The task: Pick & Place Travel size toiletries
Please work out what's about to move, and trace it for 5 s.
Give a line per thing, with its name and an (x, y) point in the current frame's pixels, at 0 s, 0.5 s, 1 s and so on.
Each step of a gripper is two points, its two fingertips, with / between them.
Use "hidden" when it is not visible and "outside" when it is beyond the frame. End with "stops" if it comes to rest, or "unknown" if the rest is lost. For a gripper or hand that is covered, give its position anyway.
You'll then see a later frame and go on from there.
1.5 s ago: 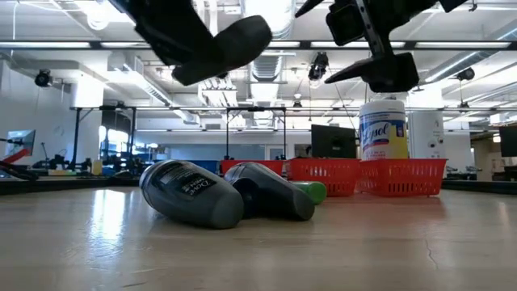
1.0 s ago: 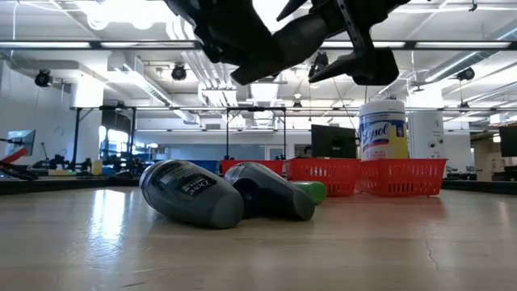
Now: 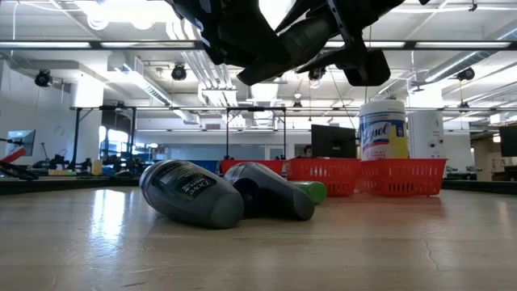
dark gray roll-on deodorant: (288, 49) (303, 82) (319, 115) (331, 141) hidden hidden hidden hidden hidden hidden hidden
gray Dove roll-on deodorant: (191, 194) (191, 194) (191, 194) (191, 194) (191, 194) (191, 194) (190, 194) (189, 195) (168, 193) stops
robot's left gripper: (280, 71)/(286, 61) (273, 66)/(279, 56) (214, 77)/(220, 70) (161, 77)/(166, 59) (144, 95)/(141, 76) (155, 104)/(119, 88) (190, 149)/(141, 151) (181, 183)/(128, 192) (136, 163)/(54, 150) (137, 173)/(69, 163) (137, 165)/(80, 152)
robot's right gripper: (278, 34)/(298, 72) (285, 40)/(301, 67) (331, 89)/(348, 99) (307, 136)/(328, 139) (294, 133)/(321, 131) (304, 106)/(329, 111) (331, 98)/(353, 107) (334, 102)/(358, 111) (344, 109)/(363, 117) (328, 95)/(347, 116) (315, 111)/(321, 132)

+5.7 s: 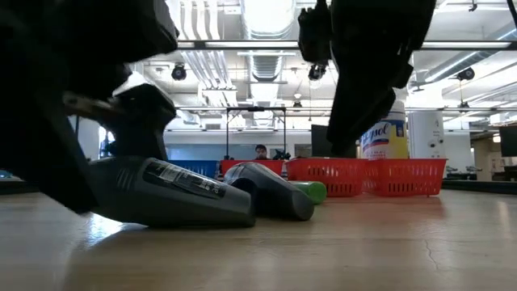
gray Dove roll-on deodorant: (164, 193) (163, 184) (162, 162) (169, 104) (177, 46) (188, 0) (210, 1) (224, 8) (294, 53) (328, 118) (324, 145)
robot's left gripper: (170, 192)/(100, 206) (165, 206)/(123, 226) (162, 172)/(135, 181) (178, 53)/(175, 41) (192, 15)/(190, 4) (206, 5)/outside (219, 11)/outside (219, 15)/outside (179, 56)/(178, 44) (174, 57)/(175, 50) (173, 58)/(174, 51)
robot's right gripper: (333, 142)/(336, 153) (337, 148)/(342, 159) (321, 115)/(328, 143) (244, 8)/(263, 53) outside/(245, 29) outside/(237, 17) outside/(236, 11) outside/(235, 5) (285, 46)/(295, 60) (327, 117)/(338, 118) (309, 145)/(325, 143)

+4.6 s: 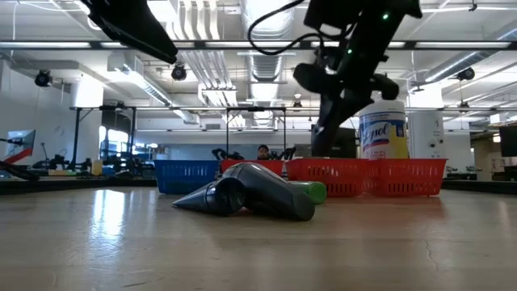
gray Dove roll-on deodorant: (330, 129) (323, 149) (318, 161) stops
dark gray roll-on deodorant: (268, 192) (268, 192) (268, 192) (268, 192) (268, 191) (291, 156) (331, 98) (341, 119) (331, 146) (327, 148) (327, 153)
dark blue squeeze tube: (212, 197) (212, 197) (212, 197) (212, 197) (207, 197) (202, 197) (199, 197) stops
robot's left gripper: (174, 57)/(176, 50) (171, 62)/(168, 53) (174, 92)/(159, 81) (180, 113)/(160, 110) (121, 109)/(84, 100) (109, 114)/(68, 108) (115, 113)/(78, 108) (131, 105)/(103, 102) (132, 105)/(107, 100) (136, 103)/(113, 99) (137, 102)/(114, 100)
robot's right gripper: (322, 123)/(334, 124) (309, 147)/(327, 145) (314, 115)/(340, 122) (312, 130)/(326, 141) (252, 183)/(287, 171) (245, 206)/(269, 194) (274, 131)/(295, 133) (336, 118)/(354, 118) (323, 154)/(340, 159) (321, 146)/(341, 152) (313, 144)/(342, 154)

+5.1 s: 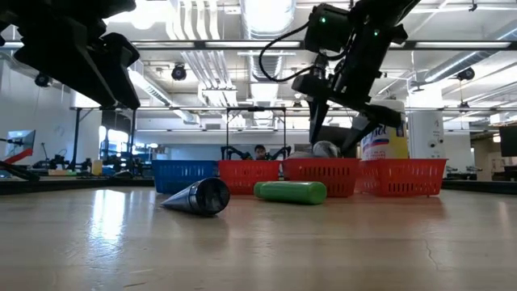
dark blue squeeze tube: (198, 197) (198, 197) (198, 197) (198, 197) (198, 197) (195, 197) (190, 197) (230, 163) (275, 117) (303, 76) (322, 49)
robot's left gripper: (137, 102)/(114, 100) (152, 103)/(110, 99) (204, 153)/(162, 164) (195, 184)/(152, 192) (206, 186)/(159, 194) (228, 183)/(186, 193) (204, 209)/(166, 217) (227, 190)/(208, 194) (288, 108)/(280, 110) (317, 57)/(315, 56) (318, 60)/(316, 58)
robot's right gripper: (311, 142)/(342, 153) (333, 118)/(367, 134) (395, 77)/(413, 114) (433, 76)/(446, 117) (435, 81)/(449, 118) (435, 87)/(451, 119) (441, 99)/(455, 127) (414, 68)/(430, 113) (370, 39)/(402, 73) (340, 23)/(370, 67) (336, 8)/(365, 55)

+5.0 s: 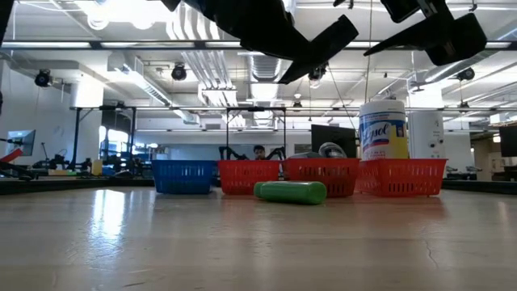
dark blue squeeze tube: (322, 49) (323, 47) (323, 47) (328, 54) (356, 72) (394, 103) (409, 132) (410, 143) (411, 145) (408, 154) (406, 163)
robot's left gripper: (318, 60)/(316, 58) (320, 56)/(319, 54) (320, 56)/(319, 54) (319, 58)/(319, 55) (285, 80)/(281, 78) (242, 102)/(235, 99) (243, 104)/(238, 101) (244, 103)/(239, 100) (244, 103)/(238, 100) (233, 112)/(228, 109) (235, 111)/(227, 109)
robot's right gripper: (336, 8)/(365, 55) (327, 15)/(353, 56) (330, 24)/(348, 52) (333, 30)/(345, 49) (361, 57)/(374, 72) (408, 91)/(422, 98) (407, 126)/(421, 129) (407, 135)/(422, 139) (406, 135)/(421, 139) (396, 139)/(411, 144) (385, 135)/(411, 143)

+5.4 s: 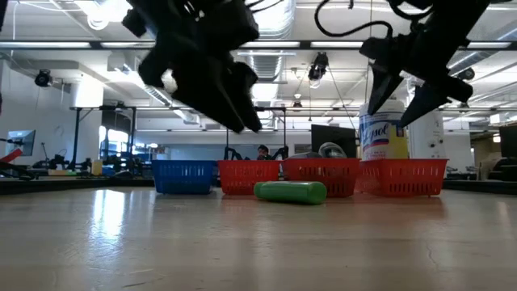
small green bottle: (291, 192) (285, 193) (280, 193) (286, 193) (296, 192) (301, 192) (292, 192) (232, 124) (188, 139) hidden hidden
robot's left gripper: (256, 126)/(241, 127) (289, 165)/(276, 171) (276, 197)/(259, 203) (269, 193)/(258, 198) (286, 186)/(278, 193) (279, 200)/(274, 208) (278, 197)/(277, 203) (220, 133)/(224, 134) (170, 144)/(185, 138) (173, 151)/(192, 144) (187, 96)/(196, 74)
robot's right gripper: (370, 115)/(400, 126) (385, 102)/(414, 115) (390, 105)/(416, 116) (390, 107)/(415, 116) (388, 106)/(417, 117) (388, 106)/(417, 117) (389, 106)/(416, 116) (392, 108)/(417, 117) (388, 106)/(417, 116) (386, 105)/(418, 116) (370, 66)/(390, 93)

